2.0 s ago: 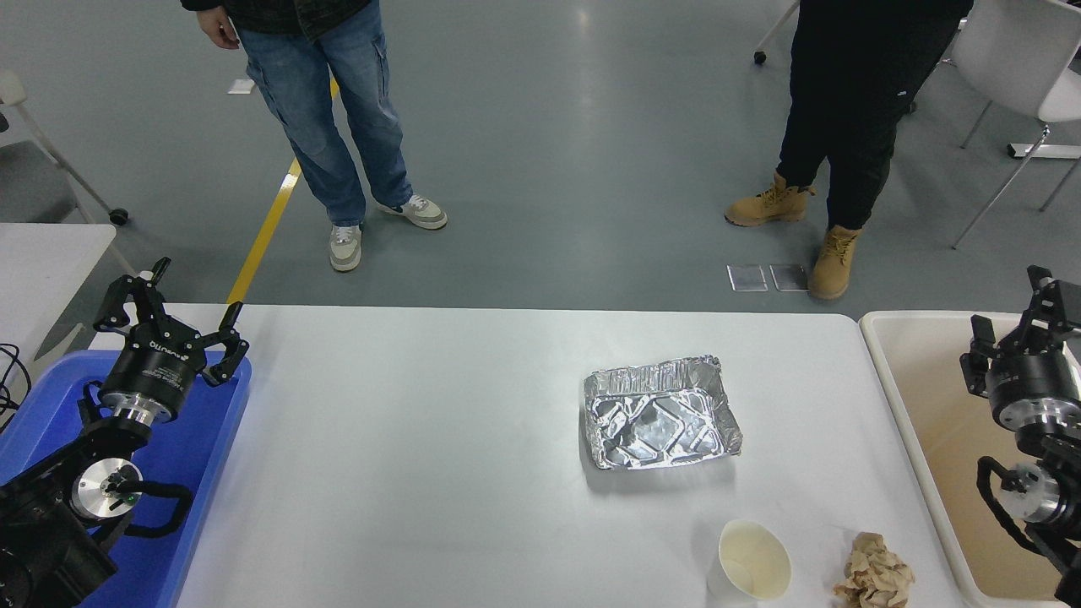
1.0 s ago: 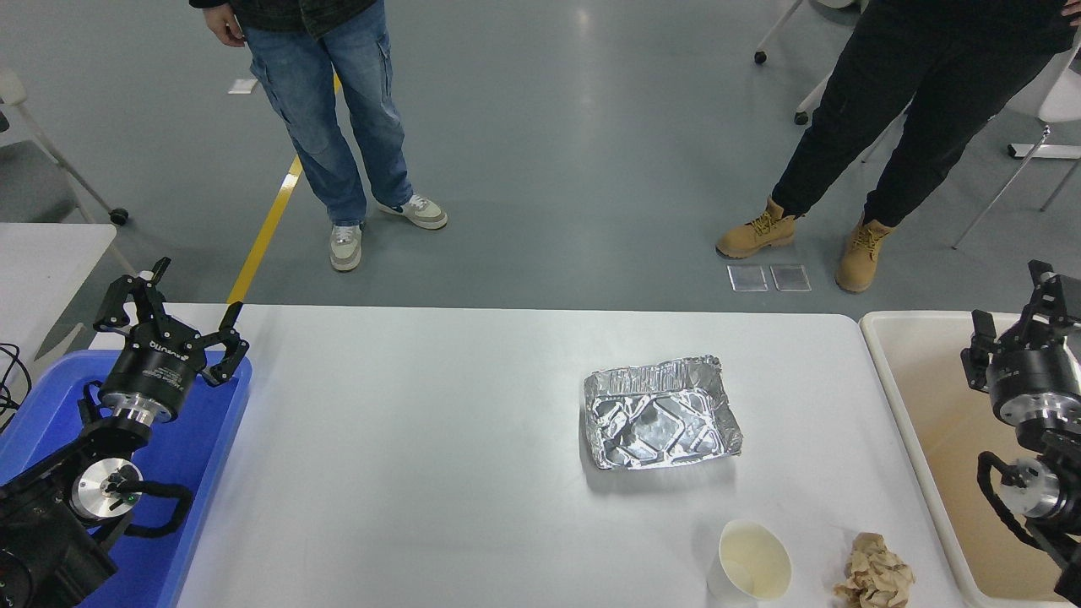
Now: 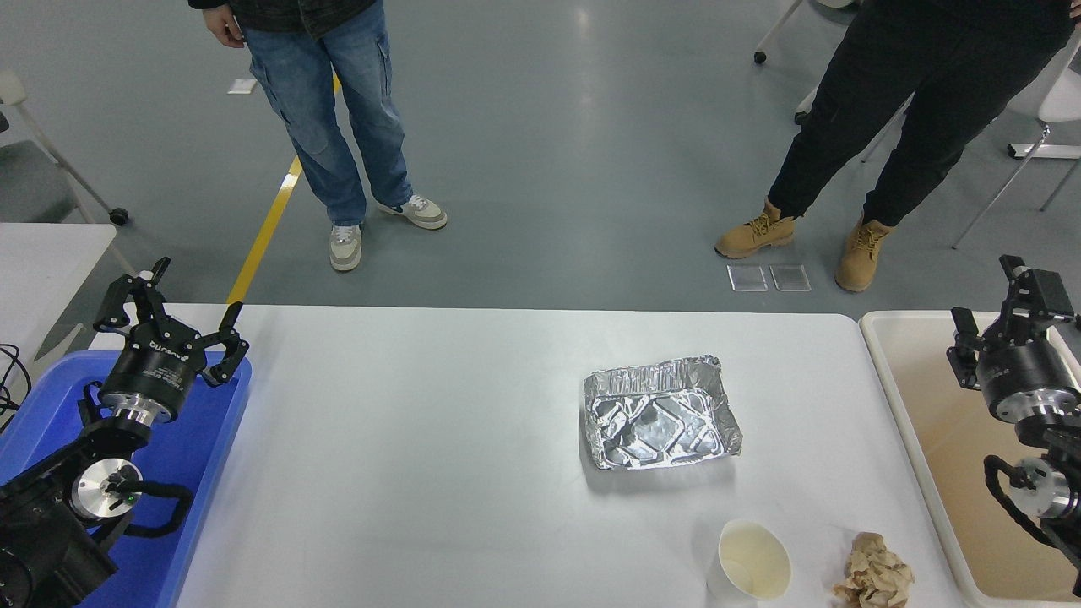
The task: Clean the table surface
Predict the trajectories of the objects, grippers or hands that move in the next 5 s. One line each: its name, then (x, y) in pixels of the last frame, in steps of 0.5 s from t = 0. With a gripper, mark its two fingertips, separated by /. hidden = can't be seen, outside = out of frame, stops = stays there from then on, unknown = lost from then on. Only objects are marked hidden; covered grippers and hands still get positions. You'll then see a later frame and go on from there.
right gripper: (959, 311)/(1008, 258) (968, 269)/(970, 214) (927, 236)/(923, 217) (861, 322)/(859, 313) (837, 424)/(827, 415) (819, 511)/(807, 501) (786, 543)/(773, 532) (770, 557)/(756, 544) (772, 570)/(758, 557) (776, 567)/(764, 555) (778, 563)/(767, 551)

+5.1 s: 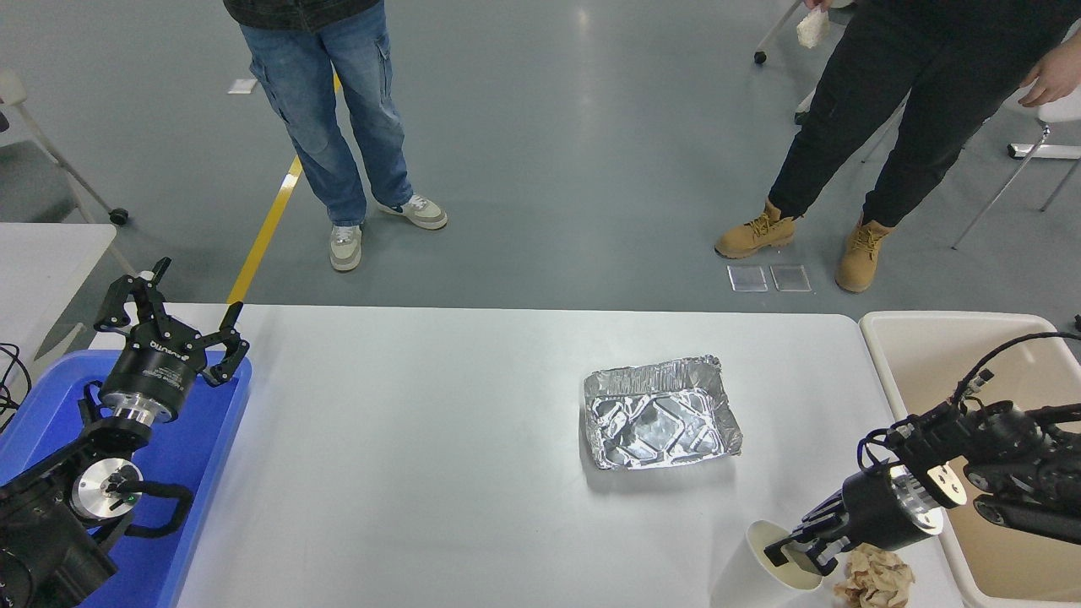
white paper cup: (760, 571) (746, 524) (717, 402) (744, 252) (875, 159) (1046, 174) (1079, 269) (1075, 376) (1048, 436) (1031, 458) (1006, 464)
right gripper: (779, 562)/(767, 551) (765, 516)/(754, 505) (748, 397)/(738, 388) (786, 261)/(778, 252) (912, 180)/(907, 170) (1071, 196)/(1066, 187) outside outside (1058, 435)/(1058, 425) (1036, 451)/(1042, 442) (1006, 454)/(1017, 446)

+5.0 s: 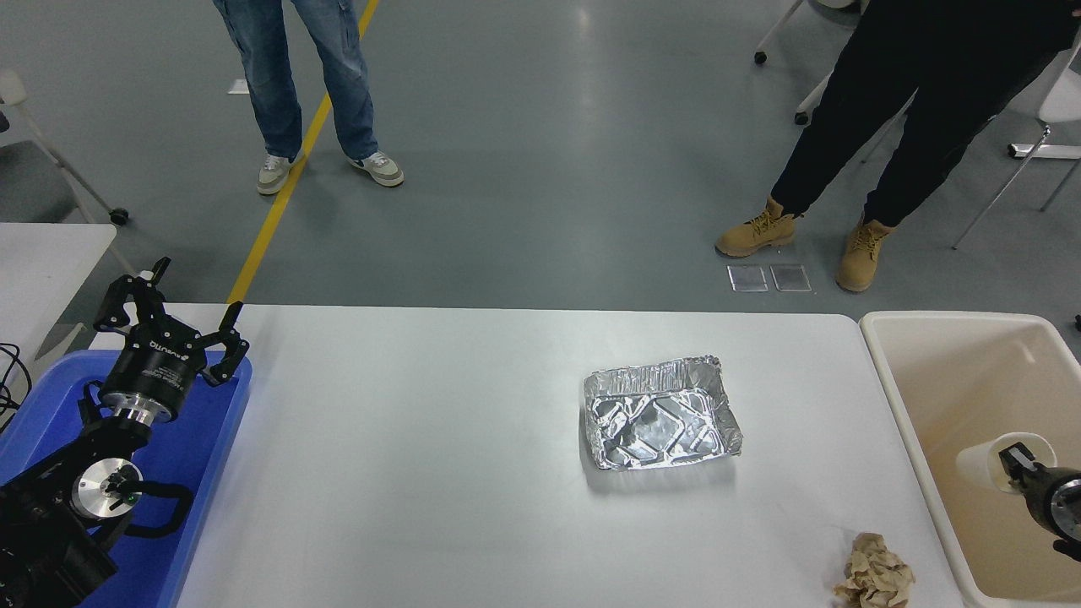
right gripper: (1005, 454)/(1017, 446) (1015, 436)/(1035, 424) outside outside outside outside (999, 175)/(1018, 125) (961, 186)/(1031, 118) (945, 212)/(1013, 148) (932, 227)/(1000, 165) (961, 215)/(1024, 150)

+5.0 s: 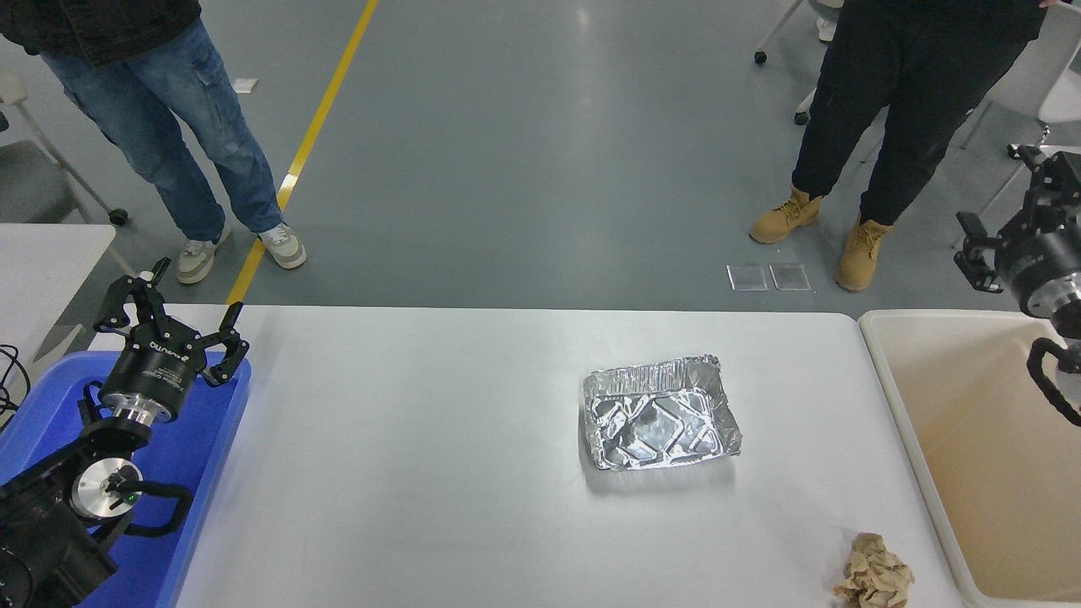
right gripper: (963, 215)/(1025, 149) (973, 198)/(992, 124) (882, 184)/(901, 168) (799, 262)/(803, 250) (726, 358)/(721, 348) (712, 397)/(704, 385) (708, 427)/(699, 412) (709, 427)/(698, 410) (715, 420)/(705, 409) (716, 416)/(709, 408) (713, 411)/(706, 402)

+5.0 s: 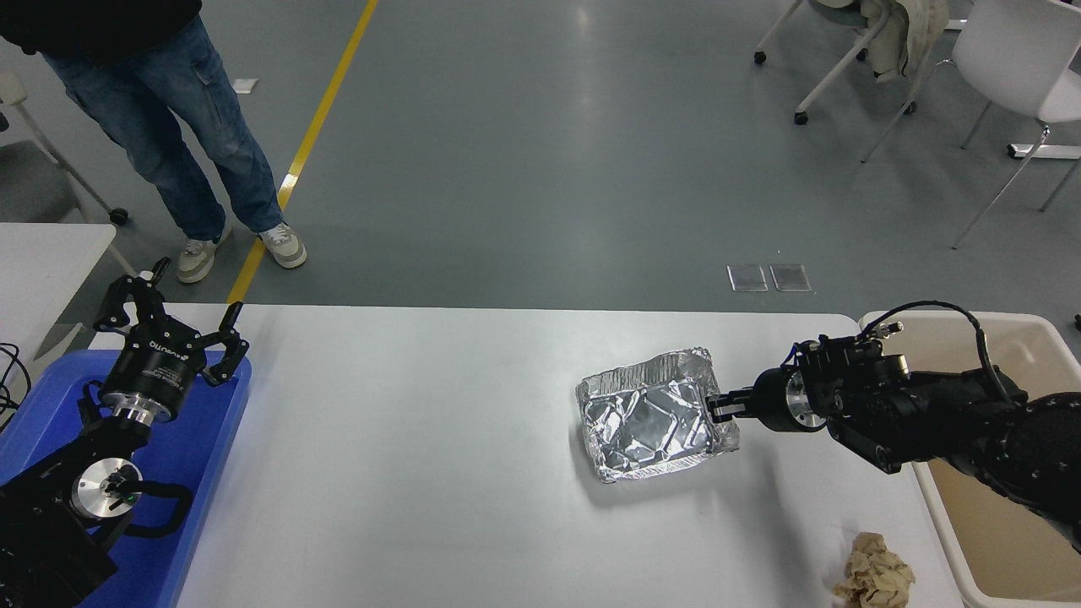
aluminum foil tray: (655, 415) (677, 359) (732, 275) (790, 205) (897, 198) (1025, 218) (1079, 271) (1079, 353) (1054, 396) (1015, 427) (994, 445)
right gripper: (713, 410)/(706, 402) (735, 362)/(731, 353) (789, 289)/(788, 280) (849, 232)/(848, 223) (954, 240)/(954, 232) (1066, 265)/(1067, 257) outside outside outside (1055, 459)/(1063, 452) (1027, 475)/(1038, 468)

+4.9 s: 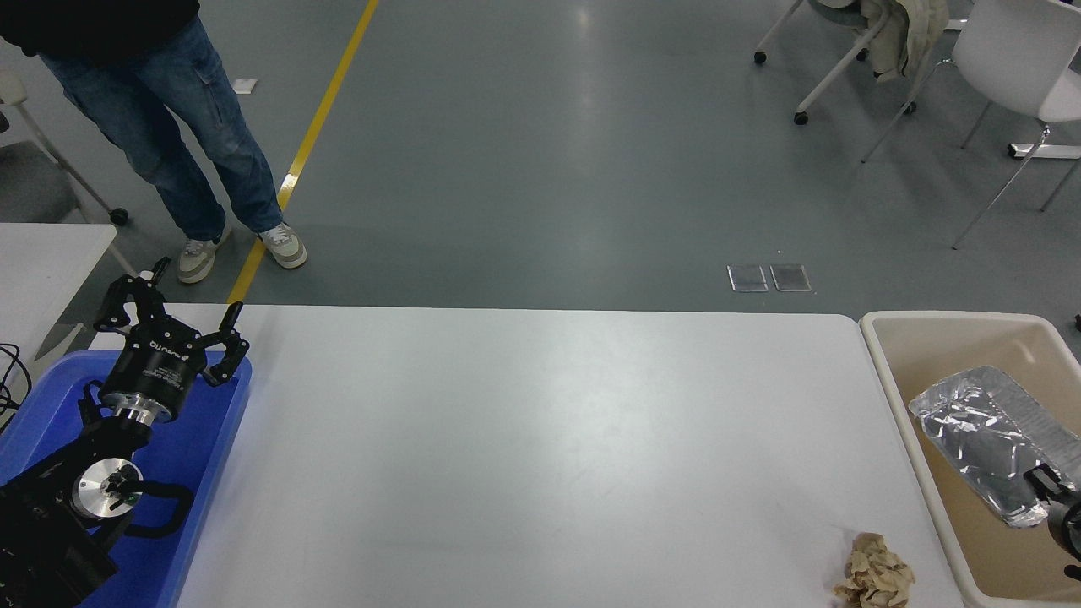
aluminum foil tray: (995, 444) (992, 448) (939, 498) hidden hidden hidden hidden hidden hidden hidden hidden
right gripper: (1029, 475)/(1039, 468) (1022, 478)/(1035, 469) (1026, 471)/(1046, 463) (1054, 395)/(1074, 385) outside outside outside (972, 126)/(1063, 52) (919, 241)/(995, 187) (966, 226)/(1035, 161) (996, 226)/(1012, 152)

